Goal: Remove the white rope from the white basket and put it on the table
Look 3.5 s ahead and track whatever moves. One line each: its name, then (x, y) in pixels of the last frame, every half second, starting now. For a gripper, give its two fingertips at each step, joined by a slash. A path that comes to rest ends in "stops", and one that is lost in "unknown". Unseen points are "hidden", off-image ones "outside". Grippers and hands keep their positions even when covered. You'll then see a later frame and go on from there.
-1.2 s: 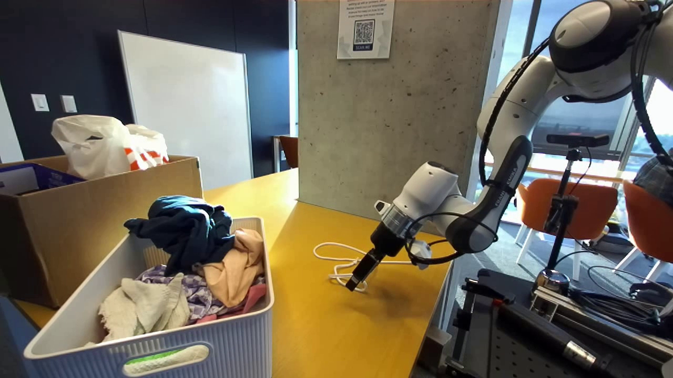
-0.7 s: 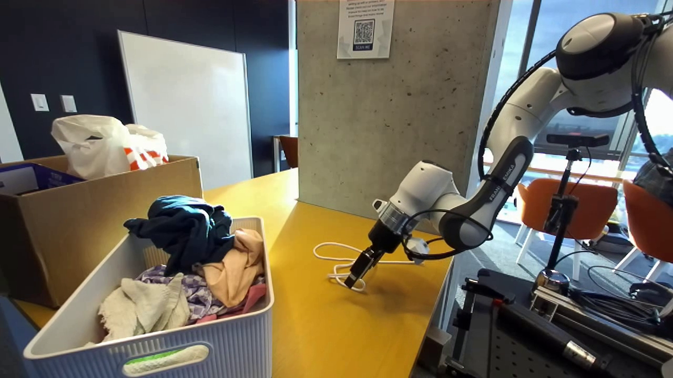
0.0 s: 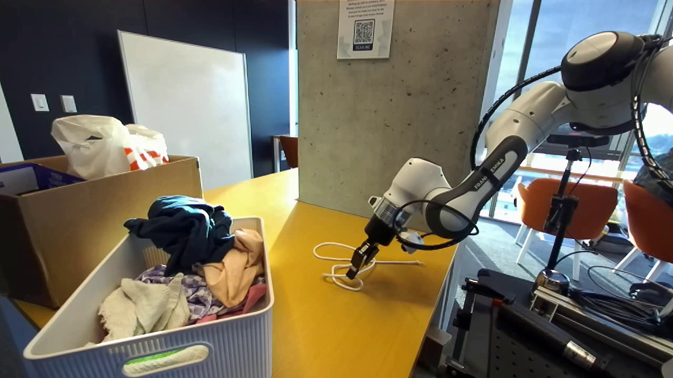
white rope: (353, 265) (353, 265) (357, 257) (361, 249) (365, 243) (365, 256) (365, 269) (365, 280)
gripper: (350, 277)/(349, 277) (345, 277)/(345, 277) (349, 254)/(349, 254) (364, 224)/(363, 224) (382, 201)/(382, 201) (388, 209)/(389, 208) (374, 220)/(379, 217) (365, 214)/(370, 213)

